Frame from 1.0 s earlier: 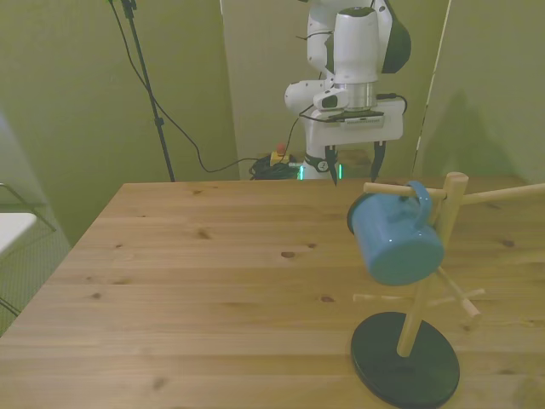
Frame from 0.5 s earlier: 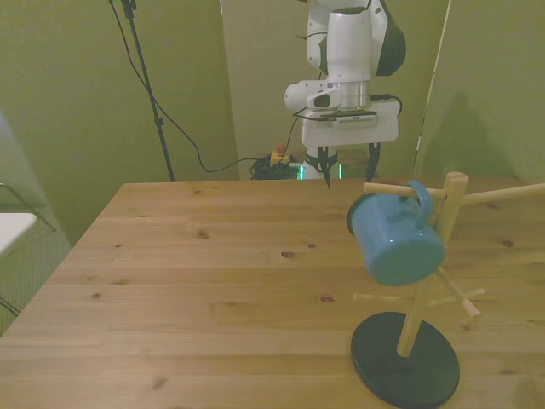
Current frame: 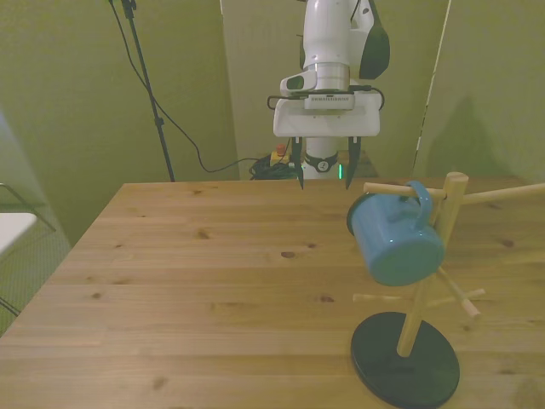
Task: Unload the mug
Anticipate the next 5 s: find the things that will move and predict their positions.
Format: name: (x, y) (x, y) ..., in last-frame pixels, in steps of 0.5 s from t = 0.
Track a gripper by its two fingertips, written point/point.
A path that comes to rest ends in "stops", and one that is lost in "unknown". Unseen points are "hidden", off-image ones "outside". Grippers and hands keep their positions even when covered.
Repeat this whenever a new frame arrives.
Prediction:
blue mug: (396, 234) (396, 234) (396, 234) (396, 234) (395, 234) (389, 232) (387, 235) (394, 231) (384, 217) (356, 204) (327, 197)
gripper: (306, 186)/(346, 185) (308, 192)/(356, 194) (300, 179)/(358, 187) (307, 193)/(372, 203) (314, 218)/(384, 229) (319, 235)/(393, 246) (341, 235)/(389, 242) (356, 235)/(372, 238) (350, 225)/(350, 225) (335, 202)/(335, 202) (286, 207)/(286, 207)

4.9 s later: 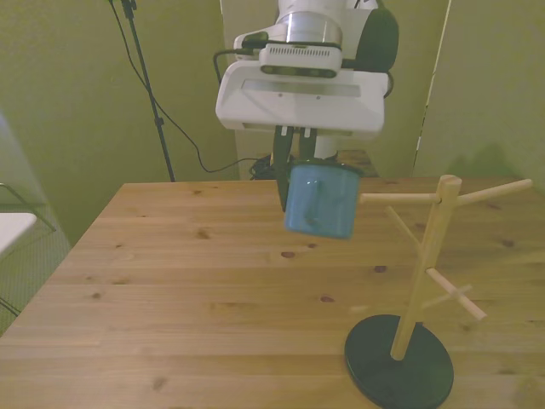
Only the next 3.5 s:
blue mug: (323, 199) (346, 186) (356, 194) (352, 214) (349, 220) stops
gripper: (297, 203)/(297, 203) (310, 199)/(310, 199) (340, 195)/(340, 195) (337, 218)/(337, 218) (332, 223)/(332, 223) (330, 225)/(330, 225) (324, 225)/(337, 224) (318, 212)/(348, 210)

